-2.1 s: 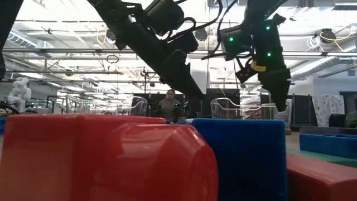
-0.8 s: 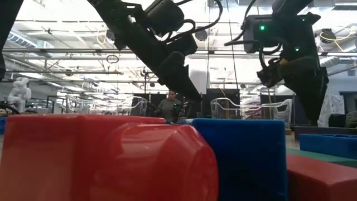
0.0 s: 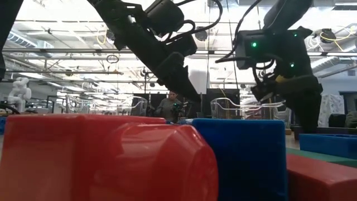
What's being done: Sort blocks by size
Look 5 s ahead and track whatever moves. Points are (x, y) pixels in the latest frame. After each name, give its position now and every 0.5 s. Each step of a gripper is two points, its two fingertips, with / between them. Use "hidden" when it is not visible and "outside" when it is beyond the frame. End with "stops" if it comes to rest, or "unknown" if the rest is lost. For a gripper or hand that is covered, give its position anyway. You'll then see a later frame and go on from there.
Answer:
dark purple block: (315, 133) (293, 118) (253, 85) (246, 86) hidden hidden hidden hidden hidden hidden hidden
robot's right gripper: (313, 139)/(314, 138) (293, 124)/(294, 124) (245, 85)/(246, 85) (240, 93)/(243, 93) (243, 95)/(247, 95) (255, 94)/(256, 94) (271, 113)/(276, 111) (269, 124)/(274, 122) (269, 133)/(272, 132) (257, 122)/(258, 122) (279, 132)/(274, 129)

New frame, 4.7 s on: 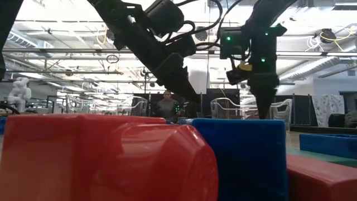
robot's left gripper: (196, 101)/(198, 102) (195, 103)/(196, 103) (193, 97)/(195, 97) (194, 96)/(196, 96) (195, 95)/(196, 96) (203, 87)/(198, 86) (209, 63)/(198, 57) (119, 115)/(110, 118) (55, 107)/(45, 110) (41, 117)/(36, 121) (26, 129)/(22, 133)
robot's right gripper: (263, 120)/(263, 119) (277, 139)/(271, 136) (262, 123)/(262, 123) (245, 92)/(247, 92) (243, 97)/(248, 96) (241, 89)/(247, 90) (249, 67)/(253, 74) (244, 60)/(247, 76) (222, 98)/(229, 110) (201, 88)/(208, 102) (201, 88)/(207, 101)

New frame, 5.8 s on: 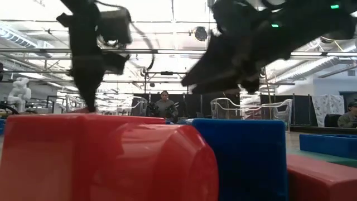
pink rectangular block: (81, 114) (152, 55) (161, 37) (166, 29) (169, 29) (190, 43) (211, 69) (222, 98) (231, 118) (232, 121) (232, 121)
robot's left gripper: (96, 110)/(96, 109) (164, 48)/(164, 42) (175, 24)/(174, 16) (179, 18)/(178, 10) (181, 14)/(179, 6) (163, 39)/(162, 27) (142, 58)/(139, 49) (134, 76)/(131, 70) (136, 76)/(132, 70) (134, 68)/(109, 50) (25, 125)/outside
robot's right gripper: (182, 82)/(192, 91) (161, 56)/(170, 68) (154, 28)/(162, 42) (156, 24)/(164, 37) (157, 27)/(161, 32) (183, 54)/(187, 56) (220, 82)/(224, 83) (223, 95)/(229, 96) (214, 93)/(225, 95) (193, 65)/(203, 73) (211, 17)/(219, 38)

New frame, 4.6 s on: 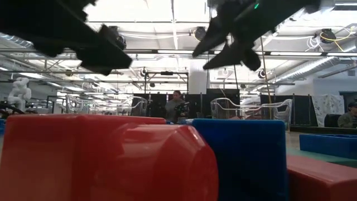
green rectangular block: hidden hidden hidden hidden hidden hidden (69, 85) (133, 70) (157, 73) (187, 77) (216, 81)
robot's left gripper: (128, 64)/(92, 41) outside outside outside outside outside (99, 71)/(91, 74) (137, 75)/(133, 80) (150, 74)/(147, 79) (151, 73)/(148, 81) (122, 57)/(119, 60)
robot's right gripper: (193, 55)/(203, 67) (216, 13)/(222, 35) (214, 43)/(222, 61) (206, 42)/(214, 59) (206, 42)/(214, 59) (205, 40)/(211, 60) (166, 25)/(174, 58) (152, 47)/(161, 70) (154, 62)/(161, 76) (158, 64)/(160, 67) (206, 67)/(208, 68)

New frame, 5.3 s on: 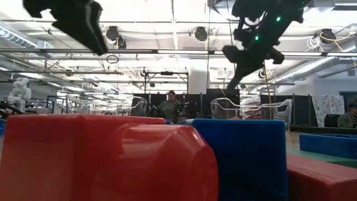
red rectangular block: hidden hidden hidden hidden hidden hidden hidden hidden hidden (1, 110) (60, 90)
robot's left gripper: (106, 53)/(101, 56) (89, 61)/(82, 63) (28, 80)/(3, 76) outside outside outside outside outside outside outside (87, 90)/(76, 87)
robot's right gripper: (236, 78)/(237, 78) (240, 92)/(245, 92) (231, 91)/(238, 91) (218, 81)/(225, 82) (217, 79)/(224, 81) (217, 79)/(224, 80) (217, 78)/(224, 80) (217, 78)/(223, 80) (217, 78)/(223, 80) (215, 84)/(221, 86) (180, 81)/(178, 79)

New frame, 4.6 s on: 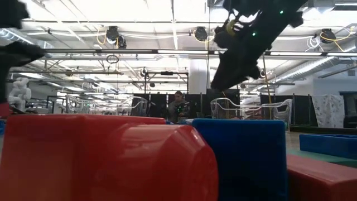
red rectangular block: (1, 110) (75, 85) (130, 69) (144, 68) (153, 70) (162, 72) (180, 72) (227, 72) (238, 87) hidden hidden
robot's left gripper: (10, 114)/outside (100, 88)/(91, 83) (146, 71)/(142, 62) (158, 69)/(155, 60) (165, 64)/(162, 54) (169, 62)/(166, 51) (166, 78)/(166, 68) (164, 86)/(167, 80) (165, 86)/(167, 80) (164, 87)/(168, 82) (165, 82)/(164, 76)
robot's right gripper: (211, 88)/(216, 91) (176, 76)/(172, 71) (169, 63)/(163, 53) (165, 61)/(161, 52) (165, 60)/(160, 52) (164, 59)/(163, 57) (189, 71)/(188, 69) (232, 72)/(233, 71) (241, 85)/(242, 84) (237, 92)/(241, 91) (224, 92)/(226, 93)

